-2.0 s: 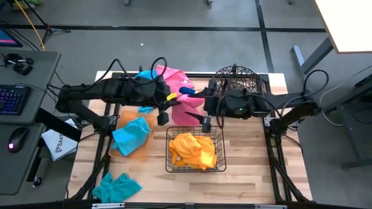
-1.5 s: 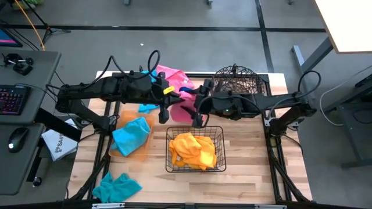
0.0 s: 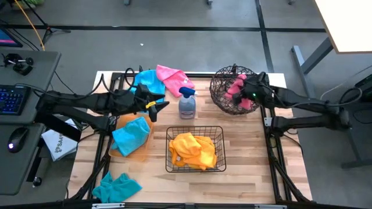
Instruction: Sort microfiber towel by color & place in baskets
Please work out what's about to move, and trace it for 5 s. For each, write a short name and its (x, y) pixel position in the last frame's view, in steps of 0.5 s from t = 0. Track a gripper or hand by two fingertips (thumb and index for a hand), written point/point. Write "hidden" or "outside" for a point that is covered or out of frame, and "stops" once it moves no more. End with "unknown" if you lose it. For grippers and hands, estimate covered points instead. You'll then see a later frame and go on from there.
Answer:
pink microfiber towel: (174, 80) (174, 80) (174, 80) (175, 81) (177, 82) (178, 78) (178, 58) (190, 72) (190, 72) (202, 60) (226, 80)
robot's left gripper: (165, 95)/(169, 101) (159, 80)/(164, 86) (154, 61)/(159, 65) (167, 74)/(172, 78) (167, 81)/(172, 85) (172, 79)/(172, 79) (168, 51)/(168, 51) (182, 69)/(182, 69) (185, 67)/(185, 67) (176, 54)/(178, 60) (162, 61)/(167, 67)
robot's right gripper: (238, 86)/(238, 86) (234, 87)/(239, 87) (231, 70)/(240, 72) (230, 66)/(239, 70) (229, 68)/(238, 70) (229, 67)/(238, 70) (217, 64)/(219, 63) (198, 80)/(200, 69) (190, 76)/(193, 64) (198, 63)/(198, 62) (233, 72)/(233, 72)

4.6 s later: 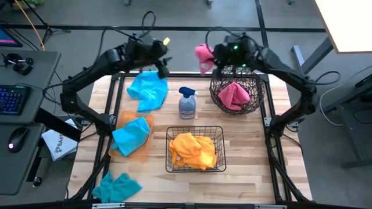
pink microfiber towel: (205, 57) (231, 85) (235, 94) stops
bright blue microfiber towel: (148, 91) (148, 91) (148, 91) (148, 91) (148, 91) (148, 91) (150, 85) (152, 74) (134, 108) (136, 124) (137, 129)
robot's left gripper: (168, 50)/(171, 57) (165, 63)/(169, 69) (164, 62)/(169, 67) (156, 61)/(161, 66) (148, 83)/(154, 86) (145, 87)/(151, 90) (149, 90)/(150, 91) (147, 69)/(147, 69) (128, 98)/(128, 98) (135, 117)/(135, 117) (118, 138)/(118, 138)
robot's right gripper: (206, 59)/(206, 59) (237, 80)/(237, 80) (237, 94)/(239, 94) (238, 84)/(249, 80) (227, 78)/(235, 75) (225, 79)/(234, 76) (224, 80)/(233, 77) (222, 76)/(230, 72) (209, 80)/(216, 76) (198, 96)/(206, 93) (198, 107)/(207, 102)

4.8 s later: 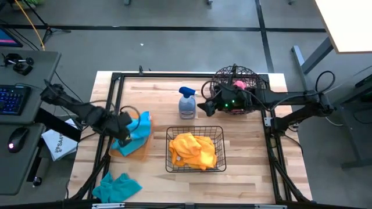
teal microfiber towel: (116, 189) (116, 189) (116, 189) (116, 189) (116, 189) (116, 189) (116, 189) (115, 189) (112, 190) (130, 165) (147, 119)
robot's left gripper: (128, 130)/(128, 130) (131, 146)/(131, 146) (134, 147)/(134, 148) (131, 146)/(133, 152) (136, 138)/(137, 146) (134, 139)/(135, 147) (121, 173)/(122, 181) (114, 183)/(118, 190) (116, 185)/(117, 191) (139, 170)/(139, 171) (135, 110)/(135, 110)
robot's right gripper: (197, 104)/(205, 100) (199, 108)/(207, 101) stops

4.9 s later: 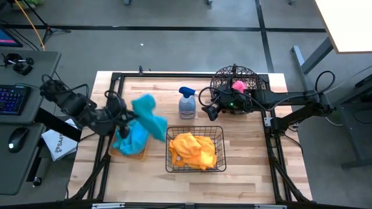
teal microfiber towel: (149, 117) (137, 126) (133, 131) (133, 134) (132, 135) (135, 135) stops
robot's left gripper: (140, 115)/(140, 115) (128, 116)/(128, 116) (125, 124)/(125, 124) (134, 135)/(134, 135) (136, 137)/(136, 137) (143, 135)/(143, 137) (135, 126)/(134, 133) (160, 106)/(161, 113) (150, 102)/(150, 102) (149, 110)/(149, 110) (150, 112)/(150, 112)
robot's right gripper: (201, 109)/(210, 102) (201, 108)/(210, 102) (202, 107)/(211, 101) (202, 107)/(211, 101) (202, 107)/(211, 101) (202, 107)/(211, 101) (202, 107)/(211, 101) (204, 117)/(211, 110) (208, 114)/(209, 113) (218, 117)/(218, 117) (225, 128)/(225, 128)

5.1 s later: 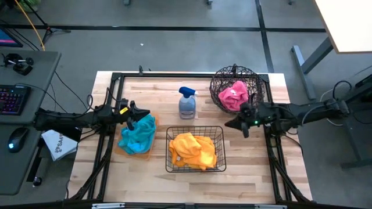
robot's left gripper: (150, 112)/(150, 112) (150, 112)/(150, 112) (150, 112)/(150, 112) (150, 112)/(150, 112) (150, 112)/(150, 112) (150, 112)/(150, 112) (143, 107)/(143, 107) (141, 106)/(141, 106) (144, 115)/(144, 115) (146, 122)/(146, 122) (146, 122)/(146, 122)
robot's right gripper: (224, 126)/(224, 126) (235, 115)/(235, 115) (236, 118)/(236, 118) (234, 122)/(234, 122) stops

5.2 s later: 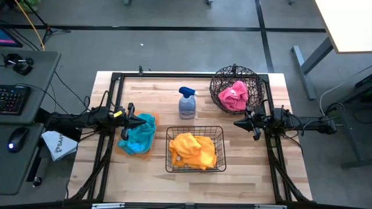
human hand: outside outside outside (0, 176)/(3, 171) (1, 168)/(9, 161) (1, 163)/(13, 154) (1, 163)/(12, 154) (1, 163)/(12, 154) (1, 156)/(13, 147) (4, 143)/(16, 129) (5, 142)/(16, 129)

